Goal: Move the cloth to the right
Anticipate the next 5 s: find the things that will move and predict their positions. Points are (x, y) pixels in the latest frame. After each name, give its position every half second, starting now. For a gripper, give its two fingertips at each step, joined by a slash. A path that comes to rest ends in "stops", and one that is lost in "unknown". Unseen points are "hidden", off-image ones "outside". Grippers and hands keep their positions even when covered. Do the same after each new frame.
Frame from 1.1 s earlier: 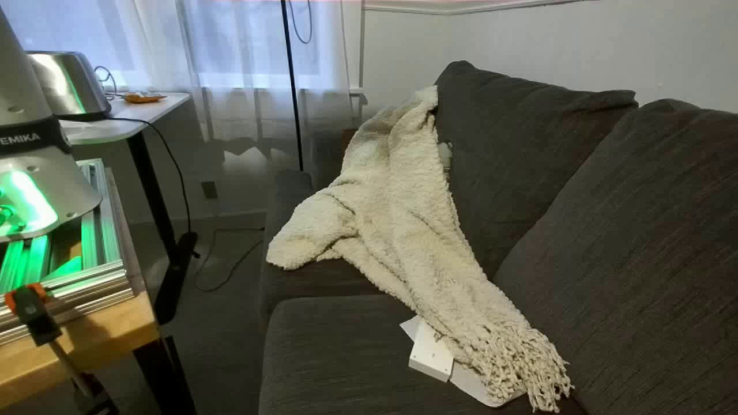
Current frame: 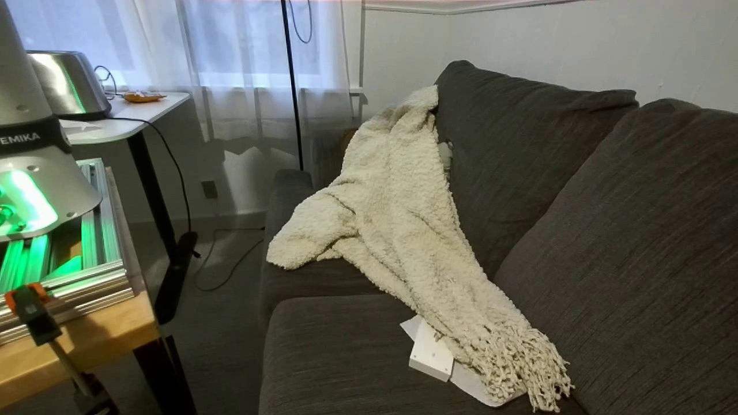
gripper: outside (377, 47)/(343, 43) (405, 77)/(372, 73) (403, 73)/(370, 69) (412, 94)/(384, 94) (426, 124)/(400, 124) (433, 144)/(409, 143) (428, 153)/(416, 152) (427, 153)/(426, 153) (440, 148)/(439, 148) (481, 122)/(480, 122)

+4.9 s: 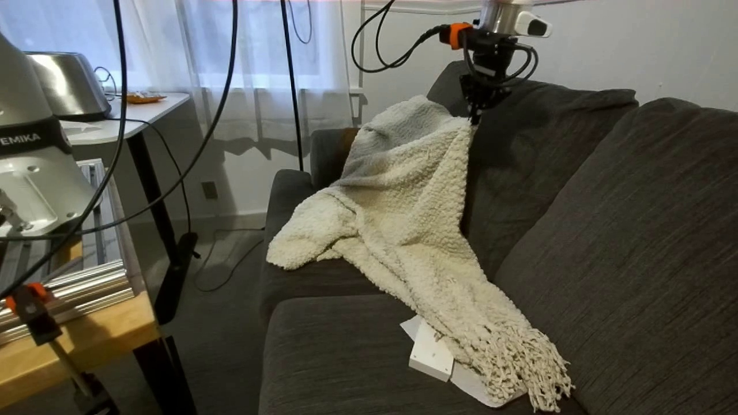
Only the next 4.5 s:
cream knitted blanket: (417, 237) (433, 236) (480, 233) (493, 243) (492, 244) (513, 247) (535, 266) (456, 304) (436, 312) (434, 311)
gripper: (473, 125)/(473, 125) (545, 107)/(544, 106) (640, 90)/(639, 89) (652, 101)/(651, 100) (648, 107)/(648, 106) (701, 120)/(701, 119) outside outside outside (648, 144)/(680, 120)

